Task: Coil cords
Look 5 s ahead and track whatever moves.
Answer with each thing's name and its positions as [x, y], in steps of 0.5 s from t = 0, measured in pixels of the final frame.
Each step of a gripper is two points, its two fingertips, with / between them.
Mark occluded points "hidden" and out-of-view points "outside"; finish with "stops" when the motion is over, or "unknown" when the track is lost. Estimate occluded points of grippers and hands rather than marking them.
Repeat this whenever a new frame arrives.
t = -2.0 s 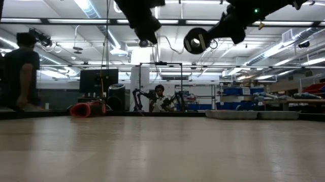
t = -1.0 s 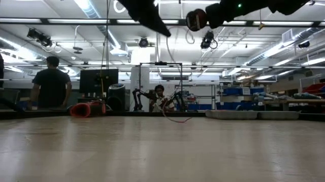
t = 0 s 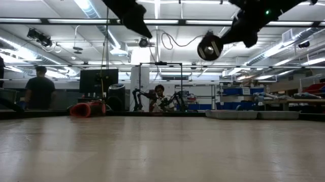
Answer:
black wire spool: [210, 48] [206, 32] [201, 16] [199, 15] [198, 29] [198, 37] [196, 29] [194, 28] [193, 28] [193, 31] [192, 25]
red cord: [164, 62] [164, 70] [165, 78] [173, 88] [181, 90] [180, 93] [177, 90] [176, 89] [176, 89] [174, 90] [166, 90]
robot's left gripper: [151, 37]/[151, 37] [154, 27]/[154, 27] [155, 39]/[155, 39] [155, 39]/[155, 40] [161, 28]/[162, 31] [163, 30]/[164, 32] [166, 28]/[167, 31] [167, 27]/[168, 30] [166, 32]/[167, 33] [164, 38]/[164, 38] [167, 34]/[168, 34]
robot's right gripper: [218, 43]/[218, 43] [215, 30]/[215, 30] [209, 13]/[209, 13] [211, 10]/[211, 10] [208, 31]/[208, 31] [205, 32]/[205, 32] [203, 27]/[203, 27] [202, 27]/[202, 27] [202, 27]/[202, 27] [201, 31]/[201, 31] [200, 25]/[200, 25]

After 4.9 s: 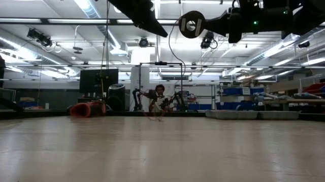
black wire spool: [192, 24] [191, 29] [190, 27] [190, 27] [190, 27] [189, 28] [183, 30] [179, 24] [181, 18] stops
red cord: [167, 90] [166, 91] [164, 90] [164, 90] [163, 90] [162, 91] [161, 91] [162, 89] [171, 89] [172, 89] [174, 90]
robot's left gripper: [166, 36]/[167, 36] [170, 31]/[171, 30] [172, 35]/[172, 35] [179, 29]/[179, 29] [186, 34]/[186, 34] [186, 35]/[186, 35] [177, 41]/[177, 41] [176, 31]/[176, 31] [178, 26]/[178, 26] [180, 24]/[180, 24] [178, 27]/[178, 27]
robot's right gripper: [200, 25]/[200, 25] [198, 30]/[198, 30] [198, 28]/[198, 28] [198, 28]/[198, 28] [198, 26]/[198, 26] [196, 31]/[196, 30] [203, 31]/[205, 29] [197, 39]/[198, 40] [182, 58]/[184, 59] [181, 58]/[182, 59] [185, 54]/[185, 54]

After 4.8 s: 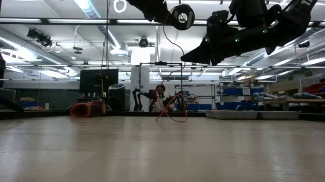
black wire spool: [182, 17] [182, 18] [182, 18] [182, 15] [183, 12] [184, 7] [185, 2] [185, 6] [184, 10] stops
red cord: [173, 90] [175, 90] [175, 91] [174, 94] [172, 96] stops
robot's left gripper: [179, 26]/[179, 26] [178, 27]/[178, 27] [178, 28]/[178, 28] [175, 32]/[175, 32] [176, 27]/[176, 27] [176, 7]/[176, 7] [181, 10]/[181, 10] [183, 11]/[183, 11] [179, 20]/[179, 20] [178, 21]/[178, 21] [180, 19]/[180, 19]
robot's right gripper: [182, 58]/[182, 58] [186, 52]/[186, 52] [191, 68]/[191, 68] [209, 80]/[209, 81] [207, 38]/[207, 38] [204, 32]/[204, 33] [203, 28]/[204, 28] [198, 25]/[198, 25] [195, 24]/[195, 25] [194, 15]/[194, 16] [194, 15]/[194, 15]

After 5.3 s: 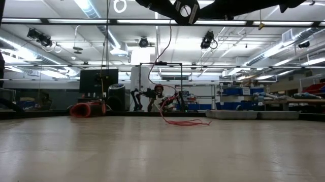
black wire spool: [186, 11] [187, 17] [189, 26] [191, 29] [192, 32] [191, 31] [190, 30] [192, 36] stops
red cord: [171, 96] [171, 98] [174, 101] [175, 102] [176, 103] [175, 103] [176, 103] [178, 99] [181, 98] stops
robot's left gripper: [180, 20]/[180, 20] [177, 19]/[177, 20] [168, 29]/[169, 29] [171, 42]/[174, 42] [173, 47]/[176, 45] [176, 44]/[180, 41] [176, 44]/[178, 43] [176, 36]/[176, 36] [188, 24]/[188, 23] [194, 28]/[194, 28] [194, 29]/[194, 28]
robot's right gripper: [194, 16]/[194, 16] [195, 21]/[195, 21] [197, 27]/[197, 27] [199, 32]/[199, 32] [200, 32]/[200, 32] [199, 31]/[199, 31] [198, 30]/[198, 30] [201, 37]/[201, 37] stops

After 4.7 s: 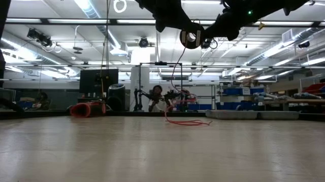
black wire spool: [192, 36] [192, 36] [193, 39] [194, 41] [193, 40] [192, 37] [188, 32] [181, 30] [182, 29] [180, 31] [178, 33]
red cord: [183, 99] [183, 99] [181, 103] [180, 107] [179, 105] [178, 104] [175, 101] [172, 100] stops
robot's left gripper: [194, 29]/[194, 28] [194, 29]/[194, 29] [187, 33]/[188, 31] [181, 18]/[182, 17] [169, 35]/[170, 36] [172, 33]/[172, 34] [175, 31]/[175, 31] [180, 24]/[180, 23] [178, 24]/[178, 24] [176, 26]/[176, 26] [173, 29]/[173, 29]
robot's right gripper: [200, 36]/[200, 36] [200, 36]/[200, 36] [201, 38]/[201, 38] [202, 40]/[202, 40] [201, 39]/[201, 39] [200, 37]/[200, 37] [198, 32]/[198, 32] [189, 31]/[189, 31] [189, 25]/[189, 25] [203, 1]/[205, 1] outside

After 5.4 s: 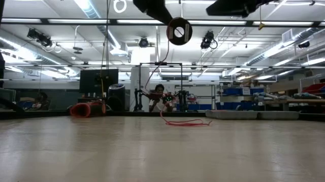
black wire spool: [179, 31] [183, 20] [183, 20] [184, 20] [185, 22] [186, 23] [183, 30] [174, 45] [167, 56] [166, 57] [164, 59]
red cord: [170, 100] [175, 97] [178, 96] [182, 96] [190, 97] [198, 98] [205, 97] [212, 92] [219, 87] [231, 81] [241, 80]
robot's left gripper: [175, 26]/[175, 26] [180, 16]/[180, 16] [183, 11]/[183, 11] [176, 15]/[176, 15] outside outside [175, 30]/[175, 30] [164, 48]/[164, 48] [162, 51]/[162, 51] [161, 52]/[161, 52] [158, 54]/[158, 54]
robot's right gripper: [207, 11]/[208, 13] [183, 31]/[185, 32] [176, 33]/[178, 34] [203, 16]/[203, 16] [217, 63]/[217, 63] [196, 38]/[196, 38] [203, 19]/[203, 19] [223, 4]/[223, 4] [242, 10]/[242, 10] [264, 7]/[264, 7] outside

